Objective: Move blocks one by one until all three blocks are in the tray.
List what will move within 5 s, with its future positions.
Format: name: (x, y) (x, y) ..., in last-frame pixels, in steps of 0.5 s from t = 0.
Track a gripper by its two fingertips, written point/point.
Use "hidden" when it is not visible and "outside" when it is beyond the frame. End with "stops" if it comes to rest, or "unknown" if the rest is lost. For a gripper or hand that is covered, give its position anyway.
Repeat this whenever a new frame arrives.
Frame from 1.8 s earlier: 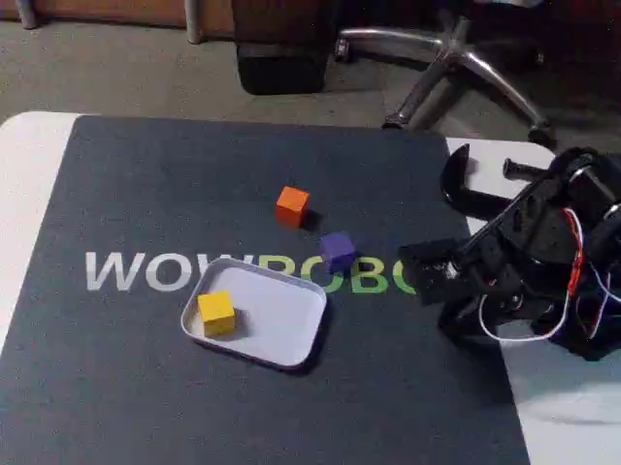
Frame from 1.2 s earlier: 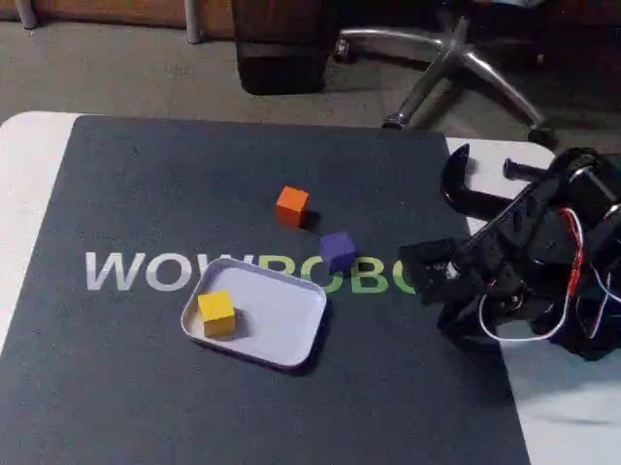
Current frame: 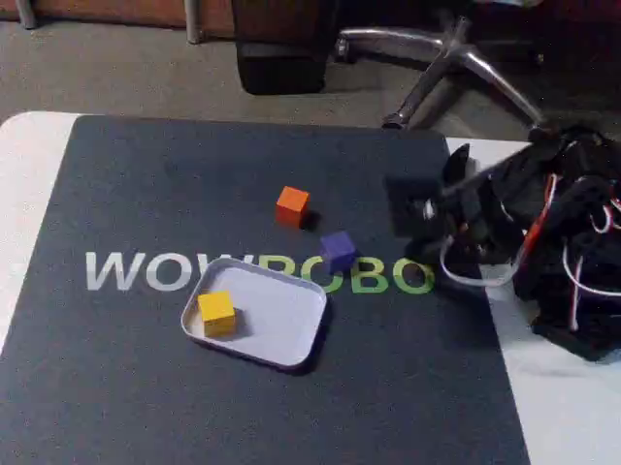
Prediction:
gripper: (407, 261)/(407, 261) (441, 198)/(441, 198) (365, 197)/(365, 198) (337, 186)/(338, 188) (372, 217)/(376, 221) (348, 249)/(355, 265) (327, 249)/(330, 264) (336, 231)/(340, 253) (339, 226)/(350, 268) (334, 232)/(344, 272) (321, 243)/(331, 277)

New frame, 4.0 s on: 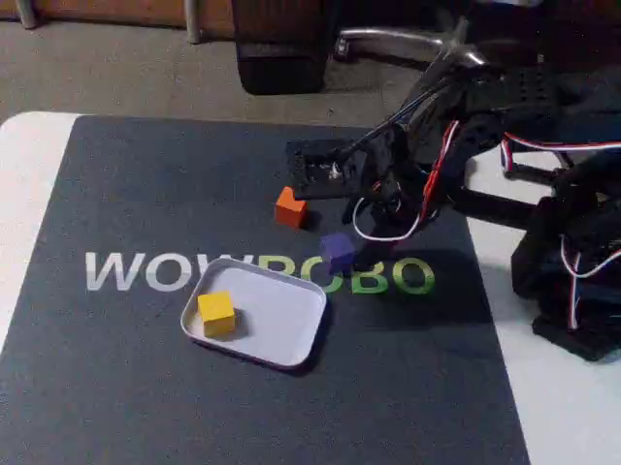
purple cube: (338, 252) (338, 252) (338, 252) (337, 252) (337, 250) (338, 247) (329, 252) (313, 262) (275, 303) (266, 304) (266, 304)
gripper: (339, 226)/(350, 268) (334, 232)/(344, 272) (321, 243)/(331, 277) (305, 248)/(311, 271) (308, 245)/(318, 280) (322, 237)/(332, 270) (317, 230)/(321, 250) (300, 255)/(305, 279) (281, 262)/(293, 317) (285, 222)/(279, 266) (306, 176)/(291, 212)

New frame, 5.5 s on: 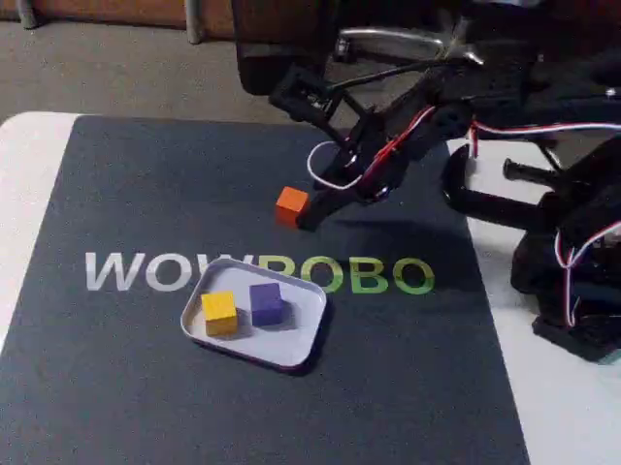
purple cube: (266, 304) (266, 304) (266, 304) (266, 304) (266, 304) (264, 304) (258, 304) (252, 303) stops
orange cube: (292, 207) (291, 207) (290, 207) (292, 208) (294, 204) (288, 218) (286, 275) (285, 321) stops
gripper: (308, 190)/(292, 223) (297, 193)/(278, 224) (290, 188)/(271, 218) (290, 190)/(274, 217) (293, 193)/(285, 209) (283, 199)/(279, 219) (285, 241)/(289, 267) (285, 232)/(295, 304) (298, 217)/(307, 291) (384, 267)/(420, 333) (431, 324)/(435, 331)

